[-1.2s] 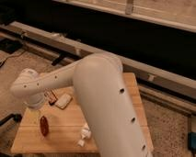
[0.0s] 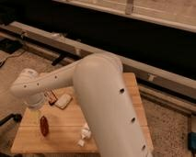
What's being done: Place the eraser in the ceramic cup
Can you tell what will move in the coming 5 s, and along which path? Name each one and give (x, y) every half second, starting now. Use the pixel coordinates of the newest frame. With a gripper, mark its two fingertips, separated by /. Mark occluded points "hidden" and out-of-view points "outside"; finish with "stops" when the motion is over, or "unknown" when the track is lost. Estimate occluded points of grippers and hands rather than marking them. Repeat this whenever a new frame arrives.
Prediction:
robot's right gripper: (47, 105)/(39, 126) (47, 105)/(39, 126) (47, 105)/(39, 126) (46, 104)/(38, 125) (48, 93)/(41, 111) (58, 89)/(49, 106) (59, 89)/(50, 105) (58, 88)/(48, 103) (55, 88)/(45, 103) (52, 93)/(48, 99) (50, 95)/(49, 96)

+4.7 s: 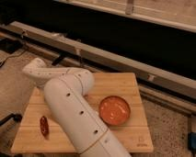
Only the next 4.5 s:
black eraser with orange label: hidden hidden (47, 86) (49, 80) (66, 80) (73, 83) (77, 84) (77, 85) (78, 86) (78, 87)
robot's right gripper: (51, 95)/(49, 97) (48, 94)/(48, 95) (41, 85)/(41, 87) (43, 78)/(42, 80) (59, 77)/(58, 78) (68, 77)/(67, 78) (72, 76)/(69, 80) (75, 71)/(66, 85) (75, 71)/(65, 86) (67, 68)/(58, 86)

